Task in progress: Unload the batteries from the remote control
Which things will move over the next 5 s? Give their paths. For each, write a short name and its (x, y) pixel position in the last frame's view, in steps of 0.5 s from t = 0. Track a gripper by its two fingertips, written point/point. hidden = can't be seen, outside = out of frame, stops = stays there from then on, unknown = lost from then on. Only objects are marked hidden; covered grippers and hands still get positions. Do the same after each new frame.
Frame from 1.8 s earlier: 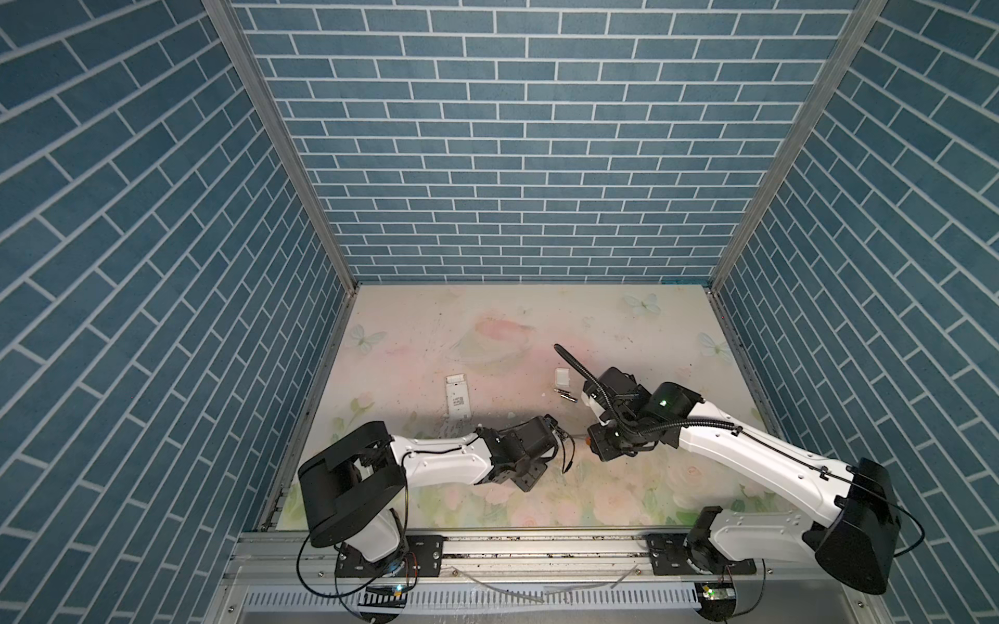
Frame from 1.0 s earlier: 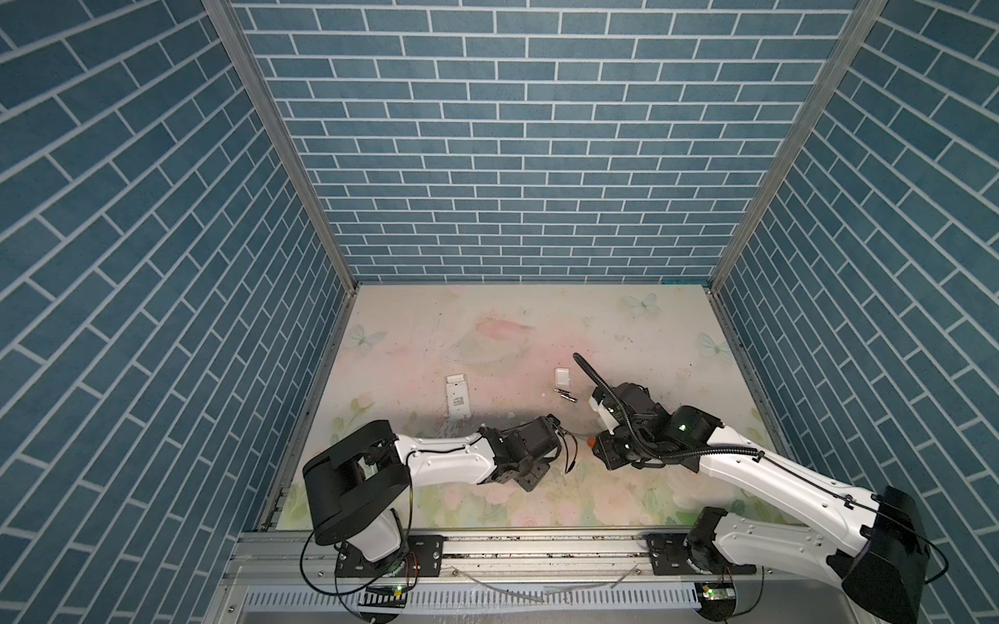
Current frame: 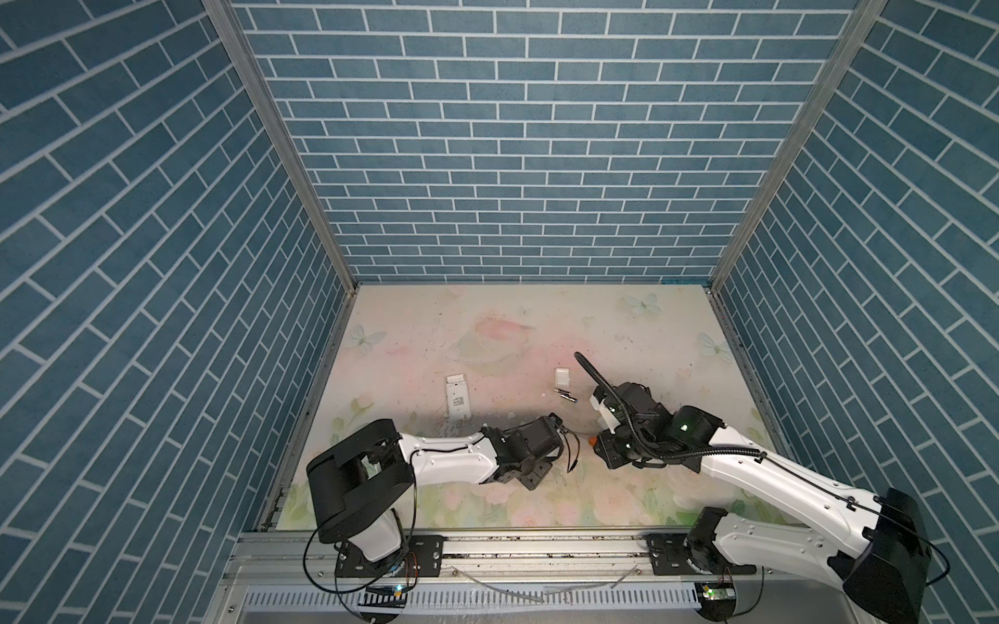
orange-handled screwdriver: (592, 440) (592, 437) (583, 418) (599, 403) (629, 399) (632, 406) (626, 404) (623, 413) (609, 426) (597, 431) (591, 425)
robot's left gripper: (526, 458)/(543, 474) (529, 456)/(546, 472) (539, 457)/(555, 474) (542, 458)/(557, 476) (544, 452)/(556, 473) (546, 448)/(555, 470) (532, 444)/(539, 465) (513, 432)/(519, 453) stops
robot's right gripper: (594, 450)/(603, 446) (596, 447)/(605, 444) (583, 426)/(591, 421) (598, 417)/(607, 413) (634, 399)/(644, 399) (637, 419)/(646, 419) (629, 413)/(638, 412) (629, 420)/(637, 419) (614, 440)/(623, 438) (603, 439)/(610, 436) (597, 434)/(604, 428)

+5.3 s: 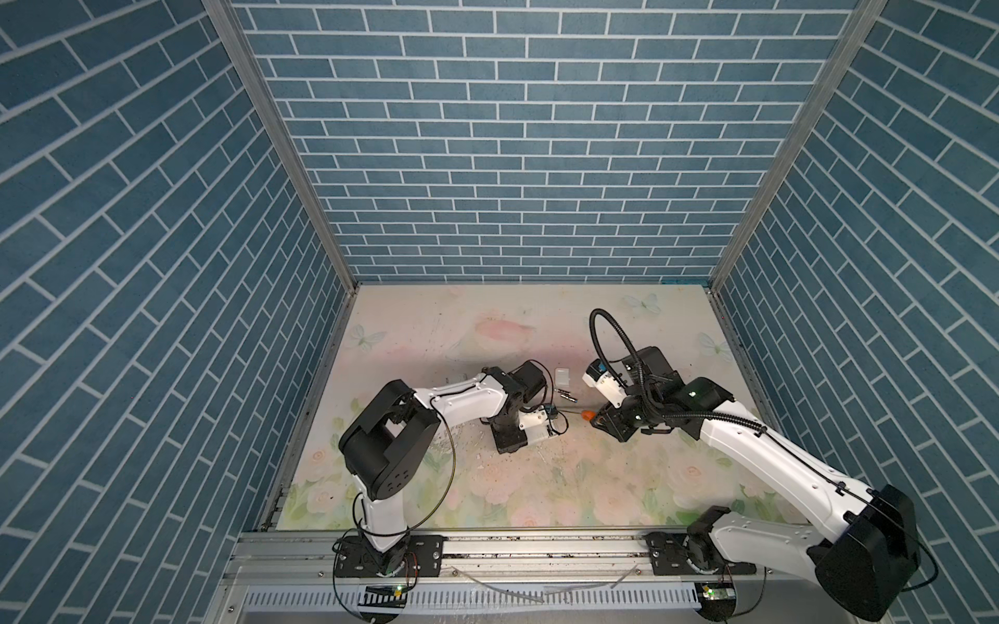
orange-handled screwdriver: (587, 413) (584, 420) (582, 428) (581, 431) (581, 433) (576, 432) (569, 432) (567, 432) (565, 432) (567, 434) (575, 438)
robot's right gripper: (592, 424)/(598, 418) (590, 430)/(596, 424) (589, 438)/(595, 432) (587, 442)/(592, 434) (586, 444)/(592, 436) (581, 444)/(586, 436) (576, 445)/(582, 437) (572, 444)/(577, 436) (569, 445)/(575, 437) (567, 445)/(572, 437) (581, 454)/(587, 446)

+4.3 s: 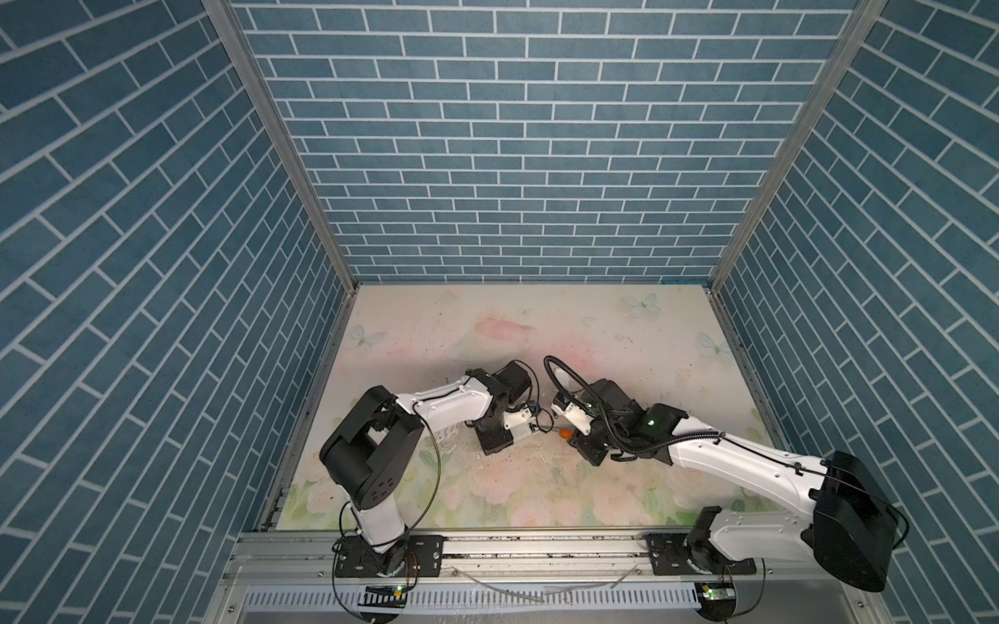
orange-handled screwdriver: (564, 432) (572, 436) (580, 441) (586, 433) (588, 409) (589, 386) (589, 363) (587, 352) (586, 349) (586, 346) (587, 338)
robot's left gripper: (492, 432)/(500, 451) (494, 434)/(502, 454) (510, 437)/(517, 458) (512, 434)/(519, 455) (499, 412)/(516, 448) (527, 364)/(563, 376) (569, 352)/(583, 345) (582, 344)/(591, 337) (585, 347)/(595, 340) (586, 345)/(592, 341) (591, 329)/(591, 328)
robot's right gripper: (568, 445)/(573, 437) (571, 446)/(576, 438) (592, 456)/(598, 448) (597, 454)/(604, 446) (609, 443)/(616, 435) (601, 411)/(609, 403) (595, 371)/(604, 365) (588, 364)/(597, 358) (587, 362)/(596, 356) (587, 358)/(596, 352) (583, 356)/(605, 344)

